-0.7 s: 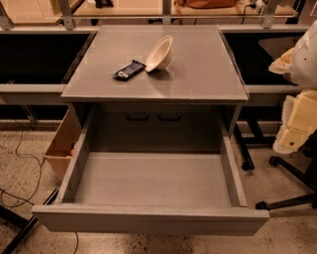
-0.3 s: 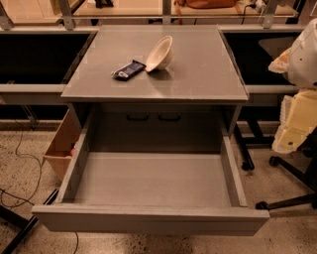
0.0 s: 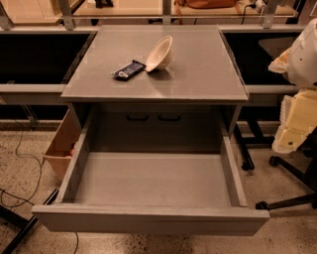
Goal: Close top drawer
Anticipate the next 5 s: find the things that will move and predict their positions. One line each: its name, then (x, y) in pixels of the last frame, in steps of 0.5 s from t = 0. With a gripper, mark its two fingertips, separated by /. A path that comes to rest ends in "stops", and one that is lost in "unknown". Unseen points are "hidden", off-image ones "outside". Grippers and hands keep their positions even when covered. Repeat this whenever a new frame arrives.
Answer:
grey drawer: (152, 169) (152, 169) (152, 169) (152, 169) (152, 169) (152, 169) (152, 169) (152, 169) (152, 169) (152, 167) (153, 162)
robot gripper with yellow fingers: (269, 68)/(274, 147) (262, 94)/(264, 144) (250, 123)/(250, 146) (234, 152)/(234, 158) (214, 177)/(214, 183) (201, 189)/(200, 195) (195, 194)/(194, 199) (197, 205)/(196, 211) (202, 220)/(201, 226) (196, 222)/(195, 227) (193, 217)/(192, 221)

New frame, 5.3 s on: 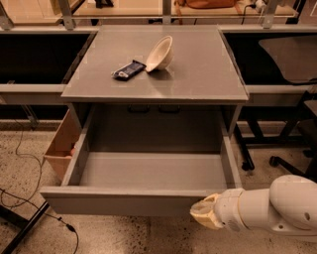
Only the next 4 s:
grey drawer: (153, 157) (153, 149) (154, 138) (154, 128) (154, 124) (154, 122) (154, 122) (154, 120) (154, 114)
robot gripper with yellow fingers: (192, 208)/(191, 212) (186, 194)/(184, 199) (187, 175)/(175, 202) (193, 156)/(170, 201) (188, 148)/(165, 191) (180, 152)/(165, 178) (174, 148)/(166, 160) (174, 142)/(168, 152) (183, 133)/(167, 159)

